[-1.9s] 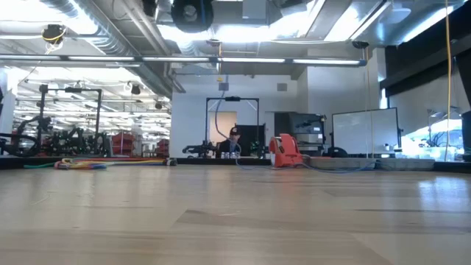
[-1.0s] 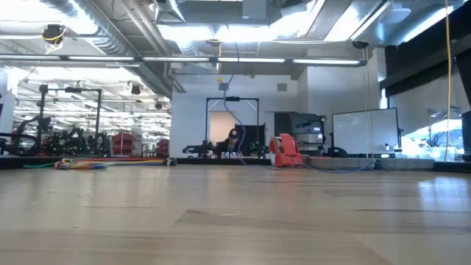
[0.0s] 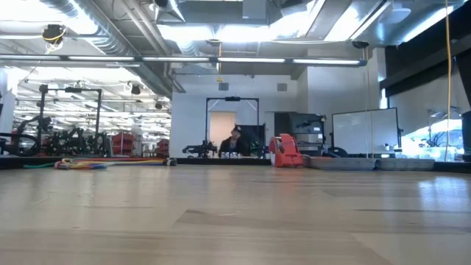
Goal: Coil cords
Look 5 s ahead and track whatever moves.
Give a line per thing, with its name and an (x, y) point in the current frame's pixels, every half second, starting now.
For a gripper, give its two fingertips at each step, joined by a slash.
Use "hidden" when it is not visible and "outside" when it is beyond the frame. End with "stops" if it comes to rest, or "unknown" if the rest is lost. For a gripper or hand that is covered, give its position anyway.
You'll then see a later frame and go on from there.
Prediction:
black spool: hidden hidden hidden (213, 14) (202, 4) (206, 2) (215, 4) hidden hidden hidden hidden
blue cord: hidden hidden hidden (168, 144) (168, 151) (206, 148) (242, 131) (225, 111) (236, 112) (247, 113) (254, 114)
robot's left gripper: outside (190, 16)/(190, 16) outside outside (234, 17)/(234, 17) (239, 31)/(239, 31) (237, 35)/(237, 35) outside outside outside (230, 16)/(230, 16)
robot's right gripper: outside outside outside (222, 5)/(222, 5) outside outside outside outside outside outside outside

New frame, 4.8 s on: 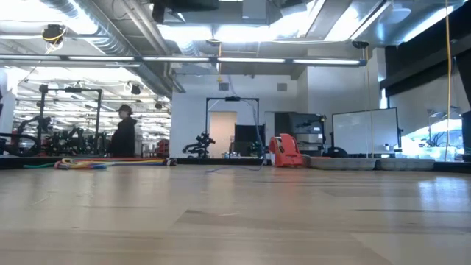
black spool: hidden (208, 1) hidden hidden (208, 10) (189, 6) hidden hidden hidden hidden hidden
blue cord: (254, 114) hidden hidden hidden (171, 116) (167, 109) (176, 99) hidden hidden hidden (261, 129)
robot's left gripper: (220, 9)/(220, 9) (234, 28)/(234, 28) (218, 28)/(218, 28) (168, 6)/(168, 6) outside outside outside (215, 23)/(215, 23) (212, 29)/(212, 29) outside (228, 17)/(231, 13)

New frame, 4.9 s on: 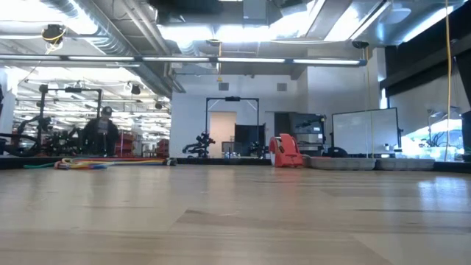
black spool: hidden hidden hidden hidden hidden hidden hidden (232, 9) (218, 31) (211, 30) (213, 28)
blue cord: (262, 129) (256, 131) (252, 92) (256, 92) (255, 94) (232, 142) (175, 97) (170, 24) (205, 64) (212, 63) (210, 32)
robot's left gripper: (218, 5)/(219, 2) (246, 37)/(252, 33) (246, 42)/(250, 39) (251, 37)/(255, 33) (257, 38)/(257, 37) (223, 38)/(223, 38) (178, 12)/(178, 12) outside outside (216, 0)/(216, 0) outside
robot's right gripper: outside outside outside outside outside outside outside outside (226, 21)/(226, 21) (221, 18)/(221, 18) (221, 19)/(221, 19)

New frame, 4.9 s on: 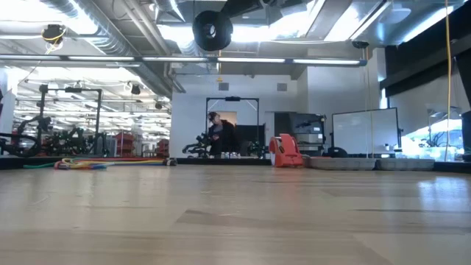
black spool: (212, 30) (216, 18) (223, 1) (225, 1) (226, 1) (226, 1) (227, 1) (227, 4) (228, 13) (229, 21) hidden
blue cord: (210, 33) (212, 26) (180, 33) (170, 111) (168, 153) (181, 139) (194, 126) (197, 116) (186, 112) (175, 108) (184, 100)
robot's left gripper: outside outside (162, 41)/(162, 41) (166, 42)/(164, 36) (222, 47)/(225, 41) (226, 67)/(228, 59) (217, 72)/(215, 63) (230, 72)/(230, 64) (229, 78)/(229, 77) (189, 35)/(189, 35) outside
robot's right gripper: (222, 19)/(222, 19) (226, 8)/(226, 8) outside outside outside outside outside outside outside (238, 0)/(238, 0) (225, 31)/(225, 31)

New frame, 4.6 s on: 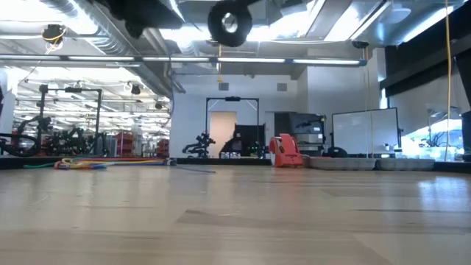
black spool: (230, 23) hidden hidden hidden hidden hidden (219, 9) hidden hidden hidden hidden
blue cord: (173, 107) (187, 99) (200, 91) (207, 81) (185, 65) (177, 46) (192, 21) (211, 15) (226, 23) hidden hidden
robot's left gripper: (182, 26)/(182, 26) outside (223, 7)/(223, 6) (224, 19)/(224, 19) (223, 25)/(223, 25) (203, 21)/(203, 21) outside outside outside outside (228, 6)/(228, 6)
robot's right gripper: (237, 9)/(237, 9) (218, 30)/(218, 30) outside outside outside outside outside (215, 3)/(215, 3) outside outside outside

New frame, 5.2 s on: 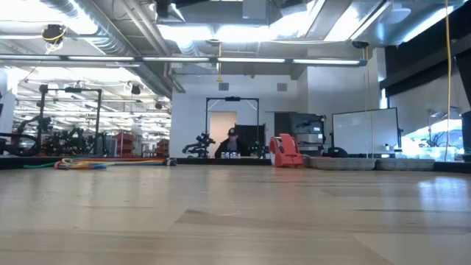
black spool: hidden hidden (233, 19) (220, 19) (203, 32) (207, 95) (210, 158) (211, 162) stops
blue cord: hidden hidden (230, 19) (218, 19) (203, 32) (207, 95) (211, 158) (207, 164) stops
robot's left gripper: (227, 8)/(227, 8) (215, 23)/(215, 23) (198, 17)/(198, 17) outside outside (217, 67)/(217, 67) (208, 158)/(209, 159) (198, 160)/(199, 162) (183, 105)/(182, 107) (215, 133)/(215, 133) (212, 147)/(211, 148)
robot's right gripper: outside outside outside (228, 12)/(228, 12) (218, 26)/(218, 26) (226, 83)/(226, 83) (229, 154)/(229, 153) (243, 154)/(239, 144) (302, 162)/(295, 152) (276, 146)/(275, 140) (266, 130)/(265, 126)

